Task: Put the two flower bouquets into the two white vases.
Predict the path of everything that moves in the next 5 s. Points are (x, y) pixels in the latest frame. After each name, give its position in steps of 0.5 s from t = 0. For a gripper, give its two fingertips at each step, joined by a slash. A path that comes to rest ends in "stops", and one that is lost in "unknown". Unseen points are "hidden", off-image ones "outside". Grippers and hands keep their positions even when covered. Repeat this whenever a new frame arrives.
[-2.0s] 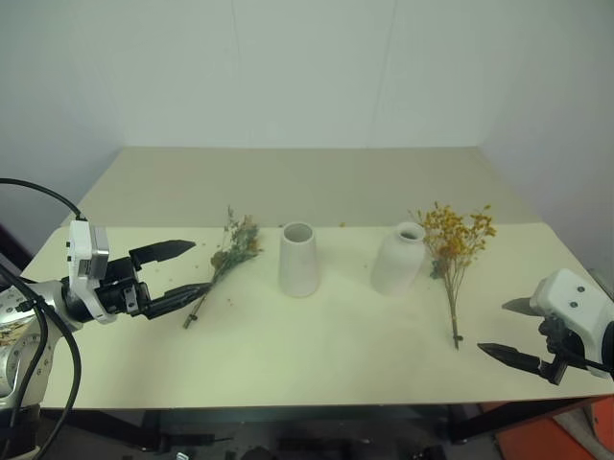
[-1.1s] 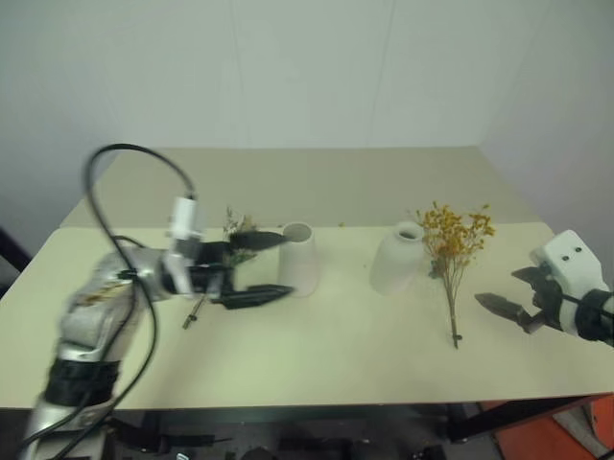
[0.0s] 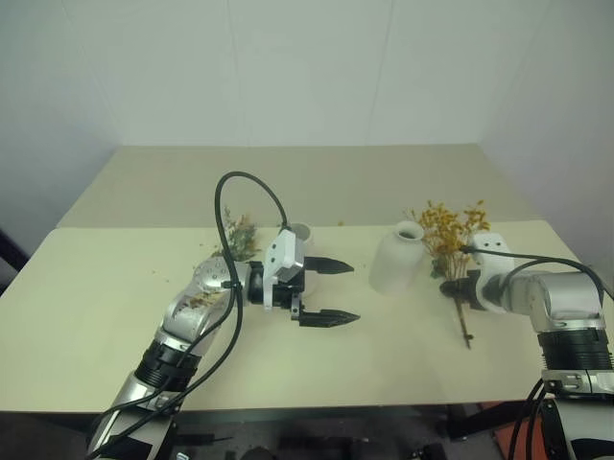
yellow flower bouquet: (451, 257) (468, 225) (566, 77) (494, 81) (480, 91) (459, 125) (445, 120) (422, 152) (425, 182) (437, 189) (445, 189)
left gripper: (355, 269)/(361, 317) (353, 272)/(360, 320) (342, 269)/(348, 315) (334, 260)/(343, 305) (328, 249)/(341, 292) (326, 255)/(339, 297) (327, 255)/(340, 298) (326, 256)/(338, 298) (313, 245)/(325, 287) (201, 288)/(224, 319) (215, 275)/(229, 277)
right gripper: (439, 287)/(452, 282) (457, 236)/(467, 233) (529, 123)/(537, 126) (445, 127)/(454, 130) (427, 142)/(436, 145) (416, 179)/(424, 181) (406, 173)/(424, 175) (408, 197)/(448, 192) (424, 228)/(476, 217) (374, 291)/(404, 249) (338, 328)/(358, 287)

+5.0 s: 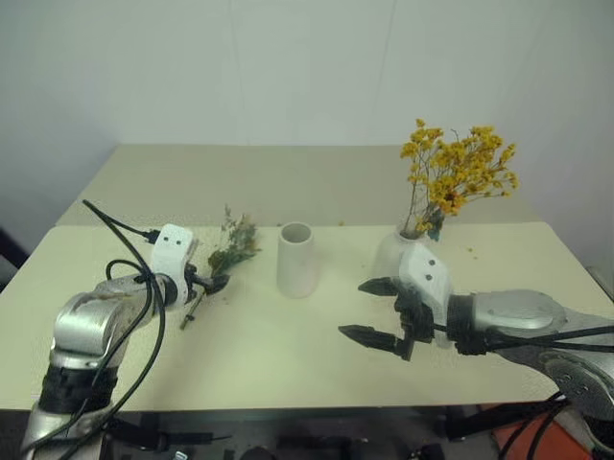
green dried flower bouquet: (225, 262) (221, 240) (217, 213) (207, 147) (235, 108) (270, 79) (292, 103) (297, 132) (302, 146) (306, 168) (309, 190)
left gripper: (215, 275)/(229, 277) (211, 257)/(222, 261) (205, 235)/(215, 238) (200, 186)/(209, 189) (239, 147)/(247, 147) (282, 117)/(290, 117) (297, 150)/(304, 152) (299, 179)/(306, 181) (296, 191)/(306, 195) (272, 207)/(286, 221) (249, 224)/(265, 247)
right gripper: (338, 328)/(358, 287) (339, 329)/(358, 290) (340, 330)/(360, 291) (342, 329)/(363, 291) (337, 304)/(365, 272) (334, 285)/(367, 257) (338, 283)/(372, 256) (340, 286)/(374, 260) (341, 291)/(376, 264) (346, 295)/(378, 268) (350, 298)/(381, 272)

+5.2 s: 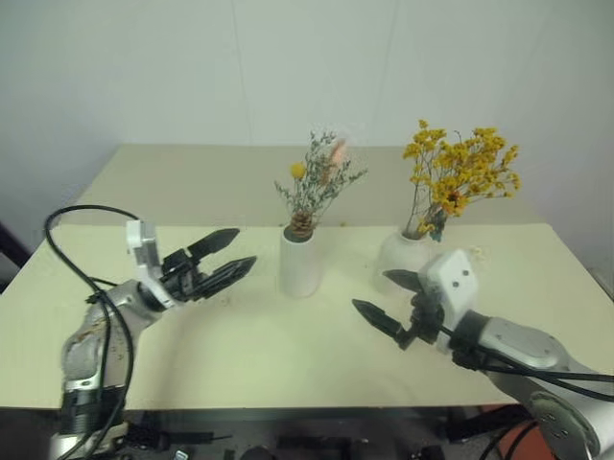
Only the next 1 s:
left gripper: (240, 230)/(257, 257) (218, 223)/(230, 253) (212, 218)/(220, 249)
right gripper: (352, 300)/(382, 273) (432, 303)/(465, 270) (480, 303)/(514, 265)

